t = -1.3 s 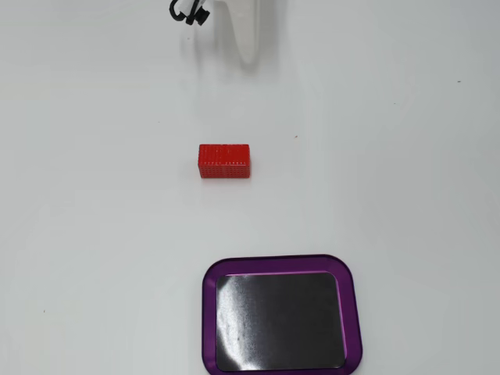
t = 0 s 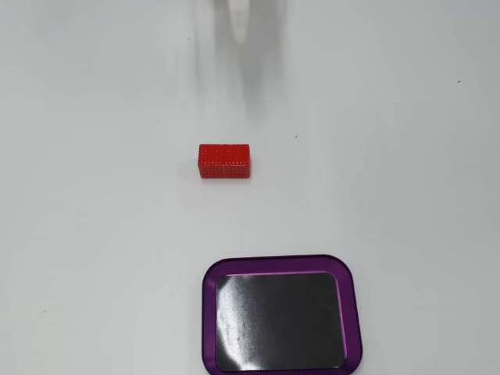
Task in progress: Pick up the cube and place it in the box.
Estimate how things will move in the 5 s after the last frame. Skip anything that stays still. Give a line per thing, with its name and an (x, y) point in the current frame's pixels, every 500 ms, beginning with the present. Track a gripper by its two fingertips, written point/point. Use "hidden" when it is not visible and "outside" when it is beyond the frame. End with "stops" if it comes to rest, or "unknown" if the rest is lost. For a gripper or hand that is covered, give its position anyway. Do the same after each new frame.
red rectangular block: (224, 161) (224, 161) (224, 161) (224, 161) (224, 160) (221, 141) (254, 145) (311, 196) (313, 277) (309, 305) (309, 307)
white robot gripper: (240, 43)/(241, 40) (224, 116)/(226, 96) (210, 177)/(214, 141) (209, 186)/(214, 144) (215, 183)/(216, 148) (213, 162)/(213, 133) (247, 164)/(246, 136) (307, 215)/(303, 183) (317, 280)/(311, 255) (314, 256)/(308, 231) (283, 165)/(280, 149)

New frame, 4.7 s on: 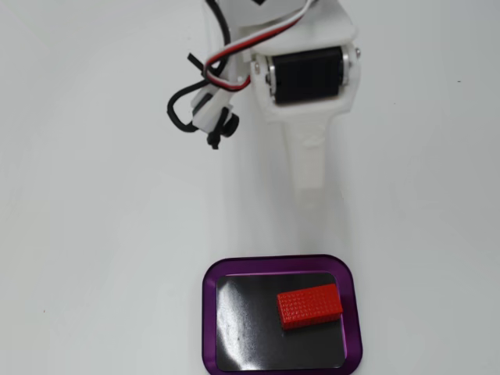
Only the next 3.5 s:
white robot gripper: (312, 228)/(306, 202) (264, 123)/(262, 114) (247, 73)/(247, 68) (236, 47)/(237, 44) (235, 57)/(236, 53) (234, 64)/(235, 60) stops

